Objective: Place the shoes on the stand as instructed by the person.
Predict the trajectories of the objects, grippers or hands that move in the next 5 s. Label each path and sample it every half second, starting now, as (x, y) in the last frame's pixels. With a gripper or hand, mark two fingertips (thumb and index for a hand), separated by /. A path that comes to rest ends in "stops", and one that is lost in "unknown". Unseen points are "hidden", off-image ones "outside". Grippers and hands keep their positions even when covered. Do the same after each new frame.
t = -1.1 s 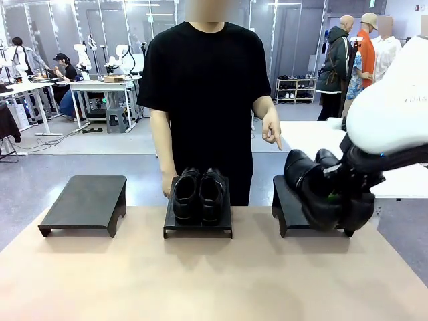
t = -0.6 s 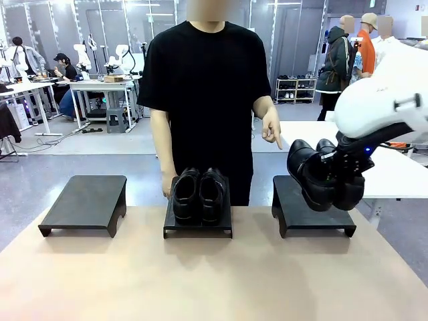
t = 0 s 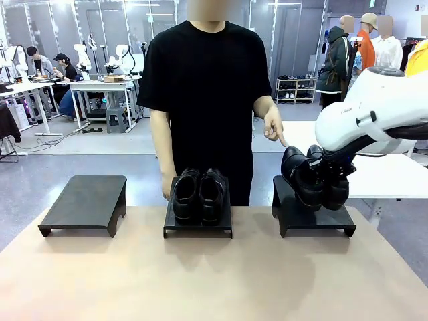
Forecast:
black leather shoe: (302, 178) (300, 184) (299, 187) (298, 191) stops
black leather shoe: (330, 178) (325, 185) (323, 188) (322, 192) stops
hand on the right: (266, 136)/(286, 146) (266, 135)/(285, 146) (265, 135)/(284, 146) (265, 136)/(283, 147) (265, 138)/(283, 150) (262, 147)/(277, 156) (258, 168)/(263, 171) (254, 185)/(258, 187) (251, 189)/(255, 192) (254, 190)/(258, 192) (257, 192)/(260, 194)
robot's right gripper: (322, 187)/(319, 187) (317, 194)/(315, 194) (315, 197)/(313, 196) (314, 202)/(312, 202) (319, 202)/(308, 201) (322, 198)/(304, 196) (328, 193)/(301, 192) (329, 193)/(302, 192) (329, 193)/(302, 192) (331, 187)/(303, 185) (352, 181)/(323, 174)

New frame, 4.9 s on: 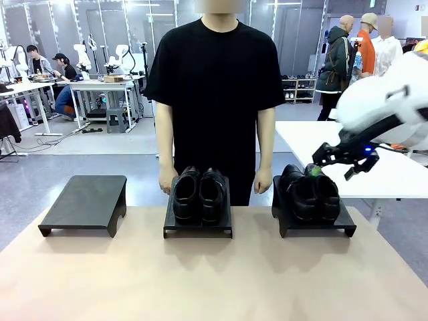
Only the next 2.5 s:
hand on the left: (174, 190)/(170, 195) (179, 183)/(173, 187) (176, 187)/(171, 191) (169, 192)/(166, 197) stops
hand on the right: (256, 191)/(259, 193) (259, 195)/(263, 197) (258, 193)/(262, 196) (237, 195)/(242, 198) stops
robot's right gripper: (344, 179)/(315, 174) (402, 195)/(379, 175) outside outside outside outside

